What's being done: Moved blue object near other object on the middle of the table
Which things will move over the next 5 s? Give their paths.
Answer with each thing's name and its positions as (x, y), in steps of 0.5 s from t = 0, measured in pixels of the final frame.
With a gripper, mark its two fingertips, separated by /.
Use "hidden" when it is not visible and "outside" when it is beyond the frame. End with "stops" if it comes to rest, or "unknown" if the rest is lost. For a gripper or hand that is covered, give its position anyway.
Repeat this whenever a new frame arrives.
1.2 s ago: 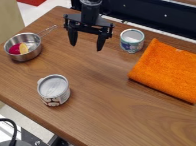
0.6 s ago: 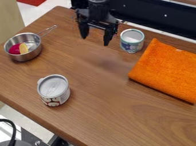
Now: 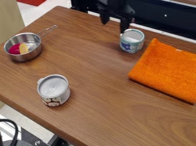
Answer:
blue and teal can: (132, 41) (132, 41) (132, 41) (132, 41) (132, 41) (128, 44) (121, 49) (114, 54) (107, 61) (98, 71) (95, 83)
black robot gripper: (104, 24)/(122, 33) (124, 23)/(139, 32) (131, 23)/(146, 32) (134, 25)/(149, 34) (133, 30)/(148, 39) (128, 36)/(143, 45) (117, 41)/(136, 50) (108, 45)/(128, 53) (100, 49)/(121, 58) (91, 57)/(113, 68) (89, 70)/(111, 81)

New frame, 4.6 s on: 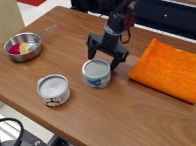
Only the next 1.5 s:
blue and teal can: (96, 73) (95, 83) stops
black robot gripper: (90, 59)/(111, 70) (90, 67)/(112, 78) (96, 54)/(118, 64) (101, 44)/(122, 52)

